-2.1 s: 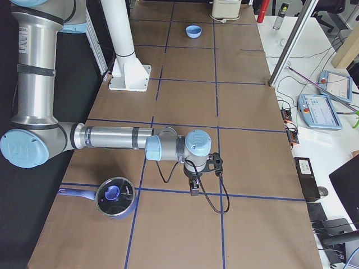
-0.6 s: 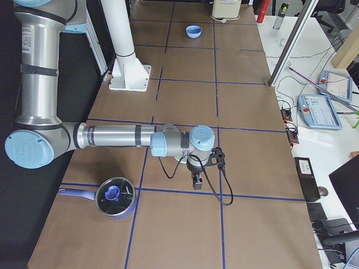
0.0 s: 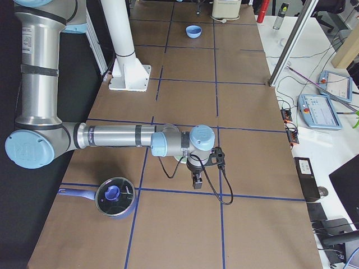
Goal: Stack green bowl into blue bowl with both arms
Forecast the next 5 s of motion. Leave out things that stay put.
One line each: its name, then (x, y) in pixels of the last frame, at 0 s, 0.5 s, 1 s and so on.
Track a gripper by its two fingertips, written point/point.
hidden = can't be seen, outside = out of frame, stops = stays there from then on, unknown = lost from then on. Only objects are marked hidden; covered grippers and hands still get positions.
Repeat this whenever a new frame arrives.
blue bowl: (194, 31) (194, 31) (195, 33) (200, 36) (204, 41) (199, 54) (194, 68) (190, 77) stops
robot's left gripper: (199, 15)/(198, 19) (194, 27)/(193, 30) (193, 30)/(193, 33) (196, 32)/(196, 32) (204, 41)/(204, 41) (193, 62)/(194, 62) (189, 73)/(189, 73) (189, 73)/(189, 74) (193, 68)/(193, 70) (201, 40)/(200, 45) (207, 9)/(204, 14)
robot's right gripper: (192, 166)/(195, 185) (192, 167)/(195, 185) (191, 167)/(194, 186) (190, 168)/(193, 186) (190, 167)/(193, 186) (190, 163)/(194, 182) (191, 162)/(194, 180) (191, 162)/(194, 180) (192, 160)/(196, 178) (196, 148)/(198, 166) (192, 145)/(192, 162)

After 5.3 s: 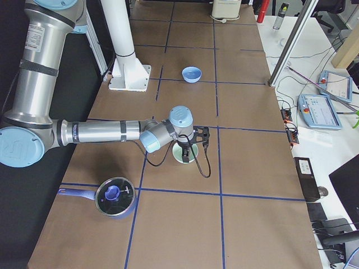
green bowl: (185, 152) (185, 152) (187, 146) (191, 136) (195, 124) (201, 85) (199, 74) (195, 74) (192, 73) stops
robot's right gripper: (189, 143)/(188, 160) (184, 154)/(184, 170) (183, 161)/(183, 170) (184, 158)/(184, 160) (194, 132)/(194, 133) (201, 89)/(201, 90) (193, 73)/(193, 73) (187, 76)/(186, 76) (187, 78)/(186, 79) (193, 75)/(189, 80) (213, 85)/(210, 95)

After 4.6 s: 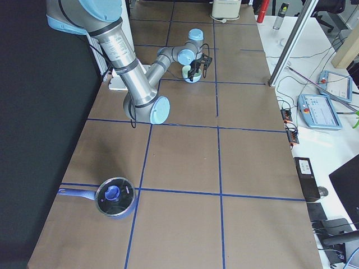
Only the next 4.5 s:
robot's right gripper: (196, 74)/(192, 81) (217, 89)/(214, 100) (218, 128)/(221, 143) (196, 167)/(198, 186) (187, 175)/(188, 195) stops

